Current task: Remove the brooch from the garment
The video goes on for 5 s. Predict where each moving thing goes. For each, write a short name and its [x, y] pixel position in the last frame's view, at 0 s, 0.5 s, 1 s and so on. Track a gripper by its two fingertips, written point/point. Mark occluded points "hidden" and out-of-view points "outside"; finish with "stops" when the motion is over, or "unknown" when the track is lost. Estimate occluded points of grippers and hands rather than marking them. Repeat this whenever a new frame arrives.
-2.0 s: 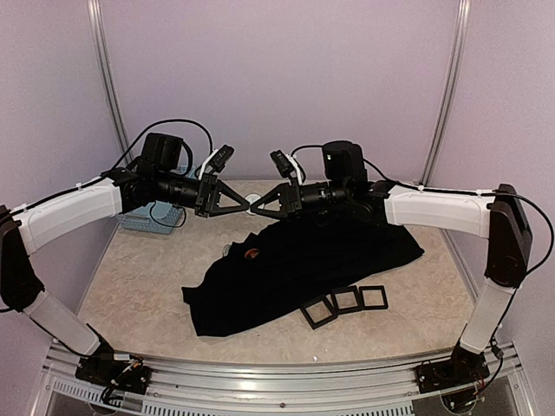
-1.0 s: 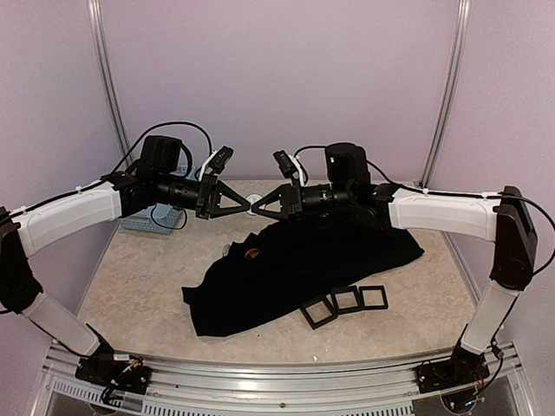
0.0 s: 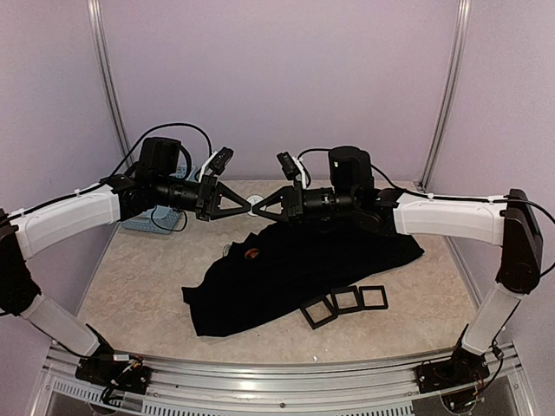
green round brooch with white back: [255, 205] [252, 204] [244, 199] [244, 200] [244, 201] [245, 201] [246, 204] [299, 228] [361, 276] hidden hidden
robot's left gripper: [248, 206]/[248, 206] [248, 208]/[248, 207] [236, 200]/[236, 199] [237, 202]/[237, 201] [238, 203]/[238, 203] [239, 203]/[239, 203] [238, 206]/[240, 202] [193, 202]/[208, 190] [188, 209]/[206, 198] [187, 215]/[205, 205] [183, 219]/[202, 208]
robot's right gripper: [257, 209]/[258, 210] [258, 211]/[259, 212] [272, 199]/[277, 205] [264, 192]/[267, 198] [252, 203]/[253, 206] [250, 203]/[250, 204] [251, 205]/[251, 206] [308, 226]/[309, 226] [373, 278]/[374, 278] [382, 292]/[384, 292] [380, 290]/[381, 289]

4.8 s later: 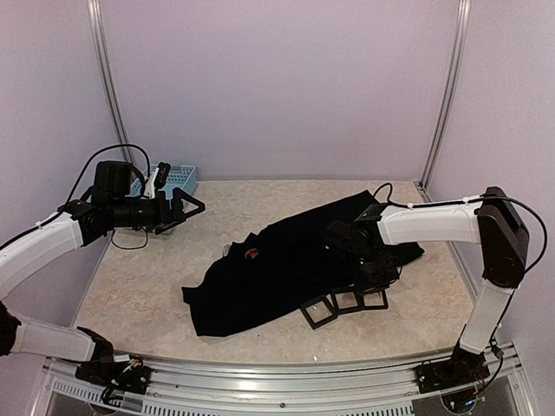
round brooch with white back: [227, 250] [227, 250] [227, 250] [227, 250] [227, 250] [227, 250] [227, 250] [228, 249] [230, 246] hidden [206, 256]
red round brooch: [251, 253] [251, 253] [251, 253] [251, 253] [251, 253] [251, 253] [251, 253] [252, 253] [252, 252] [239, 246] hidden
robot's left gripper: [185, 217]/[203, 207] [183, 219]/[201, 208] [182, 220]/[200, 209] [182, 220]/[200, 209] [182, 223]/[200, 212] [197, 240]/[215, 229] [207, 261]/[228, 250] [211, 269]/[231, 261] [226, 263]/[226, 262] [219, 251]/[226, 254] [183, 251]/[207, 240]
robot's right gripper: [378, 289]/[380, 289] [381, 291]/[382, 290] [381, 293]/[382, 292] [373, 295]/[380, 292] [362, 293]/[378, 288] [328, 251]/[348, 249] [299, 237]/[319, 235] [319, 234]/[342, 233] [364, 240]/[389, 240] [361, 241]/[385, 241] [331, 215]/[355, 213]

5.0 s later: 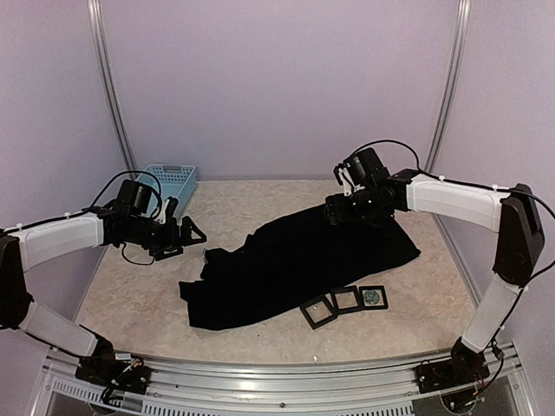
round brooch with white back: [206, 256] [206, 256] [206, 256] [223, 265] [221, 265] [220, 265] [220, 264] [219, 265] [218, 265] [217, 234] [219, 227]
red round brooch: hidden hidden hidden hidden [245, 262] [245, 262] [245, 262] [244, 262] [244, 261] [244, 250] hidden
robot's left gripper: [183, 250]/[206, 239] [192, 258]/[210, 243] [191, 258]/[208, 244] [193, 258]/[209, 244] [210, 259]/[229, 250] [217, 257]/[235, 251] [223, 257]/[234, 256] [222, 259]/[229, 259] [222, 262]/[223, 263] [220, 226]/[221, 226] [223, 207]/[224, 207]
robot's right gripper: [324, 215]/[347, 213] [236, 246]/[254, 235] [217, 263]/[230, 250] [240, 284]/[241, 283] [242, 282]/[243, 281] [244, 281]/[249, 277] [255, 267]/[263, 262] [259, 263]/[267, 258] [268, 258]/[276, 253] [277, 227]/[289, 224] [276, 217]/[287, 214]

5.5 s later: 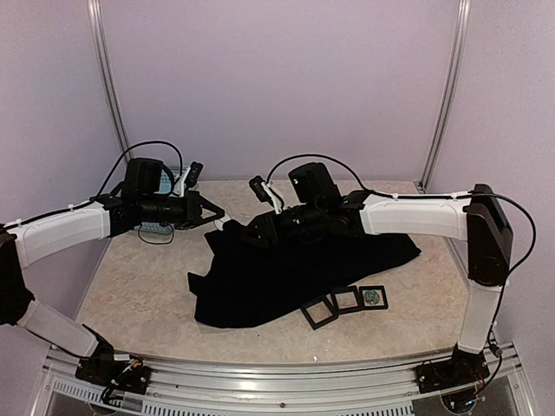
round brooch with white back: [222, 222] [225, 226] [224, 238] [230, 264] [227, 264] [226, 264] [225, 265] [221, 266] [215, 258] [210, 240] [213, 233]
red round brooch: hidden hidden hidden [242, 257] [245, 261] [245, 261] [245, 261] [245, 260] [245, 252] [245, 234] hidden
robot's left gripper: [222, 213]/[223, 213] [225, 218]/[226, 218] [201, 243]/[213, 238] [198, 223]/[213, 209] [205, 249]/[227, 234] [214, 253]/[232, 246] [223, 259]/[231, 257] [223, 262]/[227, 262] [219, 256]/[221, 255] [212, 234]/[213, 234] [216, 221]/[217, 221]
robot's right gripper: [241, 236]/[253, 232] [230, 244]/[237, 240] [233, 250]/[234, 249] [239, 274]/[240, 273] [252, 255]/[268, 245] [273, 258]/[290, 249] [277, 260]/[294, 252] [277, 258]/[294, 250] [270, 253]/[287, 245] [250, 244]/[266, 235] [232, 234]/[247, 224]

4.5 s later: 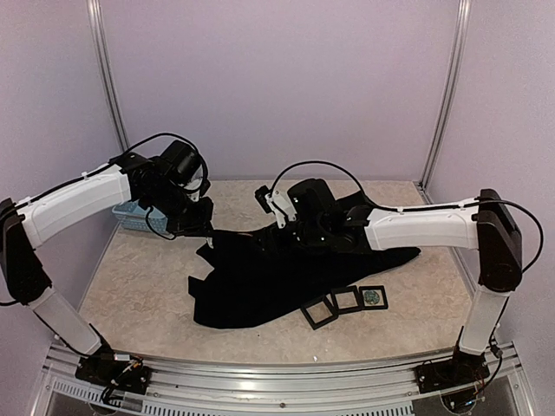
round brooch with white back: [210, 240] [213, 233] [214, 233] [216, 234] [214, 235] [216, 241] [215, 245] [214, 245] [209, 234] [208, 225] [210, 217]
robot's left gripper: [212, 234]/[213, 234] [216, 221]/[217, 221] [216, 226]/[217, 226] [200, 229]/[216, 222] [202, 231]/[218, 220] [209, 240]/[218, 233] [211, 243]/[218, 238] [215, 244]/[216, 243] [211, 233]/[212, 232] [206, 225]/[207, 225] [207, 215]/[208, 215]
robot's right gripper: [250, 244]/[266, 235] [232, 234]/[247, 224] [225, 242]/[233, 236] [226, 242]/[227, 242] [225, 244]/[226, 244] [228, 247]/[228, 247] [228, 249]/[228, 249] [230, 251]/[230, 250] [221, 238]/[222, 238] [213, 238]/[215, 236] [231, 222]/[244, 216]

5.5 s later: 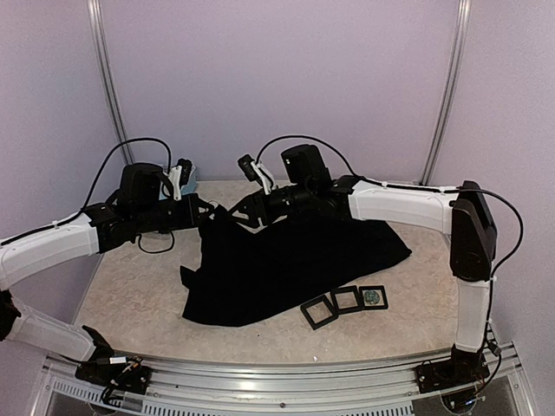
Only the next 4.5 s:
round brooch with white back: [212, 210] [217, 211] [223, 211] [231, 205] [232, 206] [233, 206] [233, 214] [252, 205] [253, 225] [250, 233]
red round brooch: hidden hidden hidden hidden hidden hidden [258, 237] hidden [274, 244] [271, 246]
black garment: [285, 257] [285, 257] [285, 257] [289, 255] [290, 255] [290, 255] [292, 256] [300, 256] stops
robot's left gripper: [212, 209]/[212, 208] [215, 209]/[216, 209] [221, 209]/[222, 209] [230, 203]/[230, 203] [229, 205]/[230, 205] [232, 206]/[232, 205] [228, 209]/[237, 200] [203, 205]/[213, 194] [232, 230]/[238, 223] [236, 233]/[243, 228]
robot's right gripper: [228, 216]/[239, 210] [229, 237]/[230, 236] [228, 249]/[233, 246] [243, 208]/[253, 206] [241, 206]/[246, 207] [239, 208]/[240, 208] [242, 210]/[243, 211] [260, 202]/[261, 202] [261, 226]/[261, 226] [256, 231]/[257, 231]

